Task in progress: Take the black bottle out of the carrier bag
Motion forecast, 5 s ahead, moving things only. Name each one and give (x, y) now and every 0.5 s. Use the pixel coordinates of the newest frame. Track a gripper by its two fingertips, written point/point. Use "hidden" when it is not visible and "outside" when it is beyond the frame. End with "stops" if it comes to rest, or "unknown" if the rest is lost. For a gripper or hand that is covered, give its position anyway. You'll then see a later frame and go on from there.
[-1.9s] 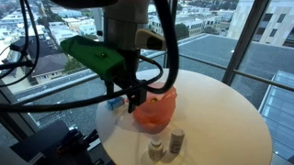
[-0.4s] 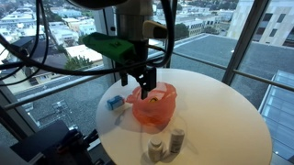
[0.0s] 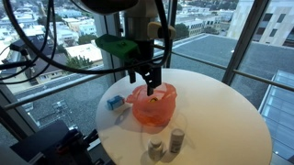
gripper: (149, 95)/(134, 84) (154, 95)/(141, 82) (154, 95)/(142, 83) (154, 97)/(143, 85) (156, 95)/(145, 84) (158, 97)/(147, 87) (158, 101)/(147, 90) (158, 102)/(147, 91) (161, 104)/(151, 94) (163, 105)/(151, 96) (164, 104)/(149, 97)

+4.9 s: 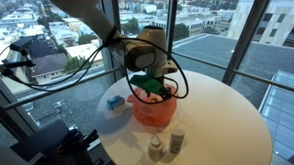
gripper: (164, 104)/(149, 97) (164, 104)/(150, 98) (164, 105)/(149, 99) (164, 107)/(149, 101) (162, 106)/(148, 100) (161, 106)/(146, 99) (159, 106)/(145, 100) (157, 107)/(143, 101) (156, 108)/(143, 102) (155, 109)/(144, 104) (153, 109)/(145, 106)

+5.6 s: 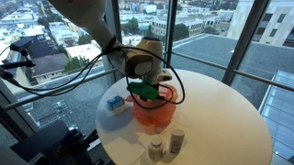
black bottle with yellow label: hidden (157, 95) (161, 94) (172, 91) (181, 97) (185, 106) (187, 114) (186, 122) (185, 126) stops
red plastic carrier bag: (153, 105) (153, 106) (155, 107) (155, 106) (154, 106) (154, 106) (154, 107) (153, 106) (152, 105) (149, 103) (147, 101)
gripper: (154, 111)/(147, 107) (158, 106)/(150, 102) (164, 98)/(155, 94) (176, 94)/(167, 89) (185, 98)/(176, 92) (188, 111)/(179, 104) (190, 119)/(182, 112) (190, 127)/(182, 119) (188, 131)/(180, 123) (194, 128)/(179, 114) (190, 114)/(175, 102)

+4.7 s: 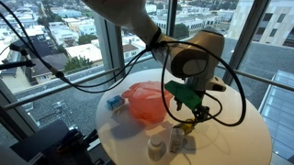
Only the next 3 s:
gripper: (194, 124)/(179, 111) (187, 110)/(172, 97) (179, 100)/(163, 89) (171, 88)/(154, 77) (158, 76)/(142, 68) (152, 67)/(137, 59) (151, 67)/(136, 59)

